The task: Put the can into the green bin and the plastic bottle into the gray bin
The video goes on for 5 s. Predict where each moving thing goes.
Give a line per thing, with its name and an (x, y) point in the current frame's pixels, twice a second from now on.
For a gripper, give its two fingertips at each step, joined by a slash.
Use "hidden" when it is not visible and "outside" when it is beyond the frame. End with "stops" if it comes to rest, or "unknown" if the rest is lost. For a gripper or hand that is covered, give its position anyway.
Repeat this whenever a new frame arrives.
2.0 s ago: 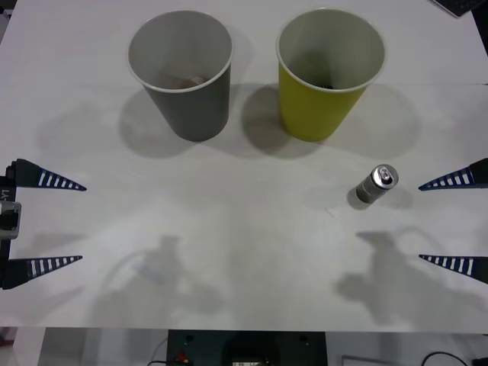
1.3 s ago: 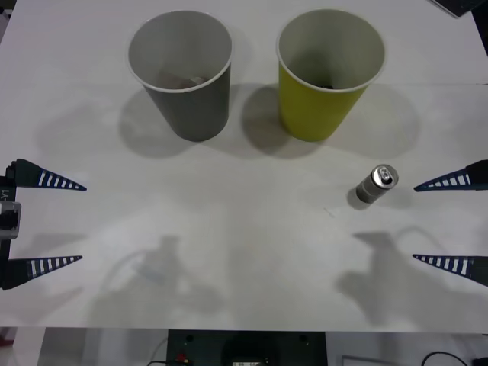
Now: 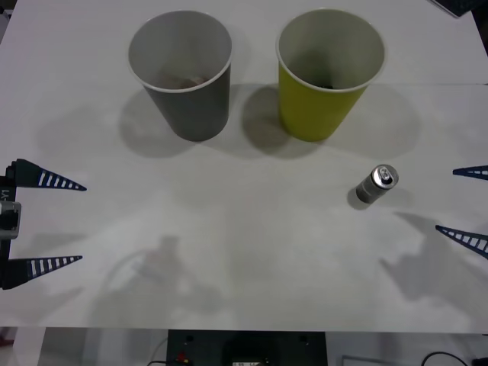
small dark soda can: (377, 184) (377, 184) (377, 184) (377, 184) (377, 184) (377, 184) (377, 184) (370, 186) (373, 186) (381, 186) (396, 185)
robot's right gripper: (441, 225)/(455, 174) (430, 218)/(452, 178) (410, 213)/(437, 181) (387, 212)/(415, 184) (365, 205)/(396, 180) (350, 197)/(383, 176) (342, 191)/(377, 173) (351, 185)/(364, 178) (357, 182)/(360, 181) (366, 185)/(369, 183) (379, 195)/(381, 193)

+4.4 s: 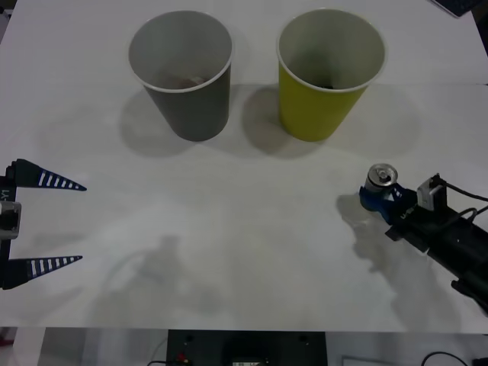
small dark soda can: (378, 187) (393, 185) (407, 184) (422, 177) (438, 146) (437, 97) (407, 52) (368, 31) (343, 36) (326, 76) (326, 76)
robot's right gripper: (364, 183)/(366, 181) (378, 193)/(380, 191) (390, 193)/(392, 191) (406, 180)/(408, 178) (420, 152)/(422, 149) (423, 105)/(425, 103) (393, 62)/(396, 60) (358, 36)/(361, 34) (331, 38)/(344, 29) (335, 46)/(368, 20) (383, 49)/(409, 23)

